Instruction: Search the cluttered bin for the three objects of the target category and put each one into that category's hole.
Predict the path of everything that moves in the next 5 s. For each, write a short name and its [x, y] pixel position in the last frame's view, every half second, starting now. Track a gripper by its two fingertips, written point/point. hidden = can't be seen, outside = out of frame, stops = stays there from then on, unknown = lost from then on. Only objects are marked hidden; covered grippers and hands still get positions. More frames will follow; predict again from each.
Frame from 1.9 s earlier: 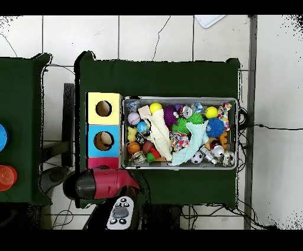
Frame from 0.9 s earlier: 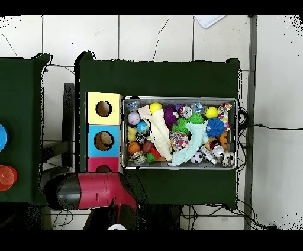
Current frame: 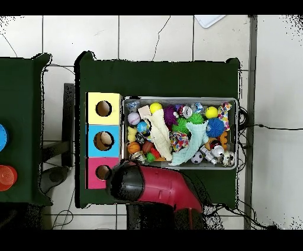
gripper: [139, 165]/[139, 165] [156, 163]/[156, 163] [150, 162]/[160, 163] [145, 160]/[155, 160] [143, 155]/[152, 155] [143, 151]/[152, 151] [149, 149]/[157, 149] [151, 144]/[160, 144] [152, 145]/[160, 144] [154, 141]/[154, 141] [156, 139]/[156, 139]

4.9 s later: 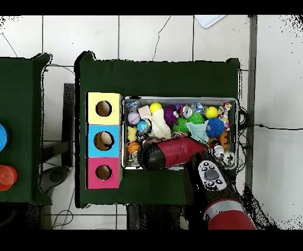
gripper: [155, 139]/[155, 139] [164, 138]/[164, 138] [172, 123]/[172, 123] [174, 116]/[174, 116] [168, 118]/[177, 118] [167, 128]/[177, 128] [168, 141]/[177, 140] [161, 149]/[169, 147] [153, 148]/[161, 146] [157, 146]/[158, 145] [159, 145]/[160, 145]

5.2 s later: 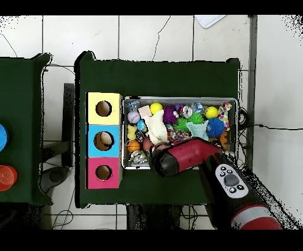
cream cloth: [157, 132] [165, 127] [167, 124] [170, 120] [177, 120] [183, 118] [184, 120] [182, 123] [183, 124] [183, 125] [185, 126]
polka-dot cloth: [174, 136] [179, 131] [182, 128] [184, 126] [187, 124] [189, 120] stops
gripper: [163, 145]/[164, 144] [172, 141]/[173, 141] [172, 132]/[173, 132] [174, 127]/[175, 127] [188, 128]/[189, 128] [200, 125]/[201, 125] [200, 124]/[201, 124] [193, 129]/[199, 126] [193, 131]/[201, 127] [192, 134]/[201, 130] [185, 143]/[194, 138]

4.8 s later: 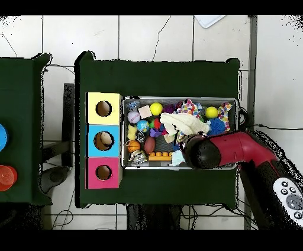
crushed silver can: [138, 158] [138, 158] [138, 158] [138, 158] [138, 158] [138, 158] hidden hidden hidden [149, 152] [149, 152]
gripper: [188, 141]/[196, 136] [177, 148]/[186, 143] [162, 158]/[170, 153] [147, 165]/[155, 160] [135, 170]/[143, 166] [131, 165]/[140, 161] [134, 157]/[142, 154] [138, 149]/[147, 146] [139, 139]/[147, 137] [136, 135]/[145, 132] [132, 134]/[141, 132]

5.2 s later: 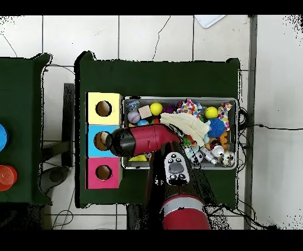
yellow plush toy: [132, 131] [132, 131] [132, 131] [132, 131] [132, 131] [132, 132] [131, 133] [131, 133] [131, 133] [132, 138] hidden
gripper: [132, 135]/[141, 133] [134, 134]/[142, 131] [136, 136]/[144, 134] [133, 136]/[142, 134] [131, 137]/[140, 135] [133, 140]/[141, 138] [134, 142]/[142, 141] [136, 142]/[139, 141] [137, 141]/[137, 141] [136, 142]/[136, 142] [138, 147]/[138, 147]

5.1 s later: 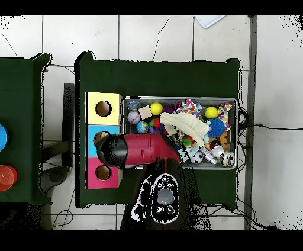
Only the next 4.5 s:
yellow plush toy: hidden hidden hidden [116, 184] [105, 192] [103, 195] [104, 195] [105, 194] [103, 190] [98, 178]
gripper: [138, 147]/[138, 147] [138, 147]/[138, 147] [128, 171]/[128, 171] [113, 195]/[113, 195] [101, 201]/[101, 201] [99, 204]/[99, 204] [101, 200]/[101, 200] [102, 202]/[102, 202] [99, 198]/[99, 198] [94, 185]/[94, 185]

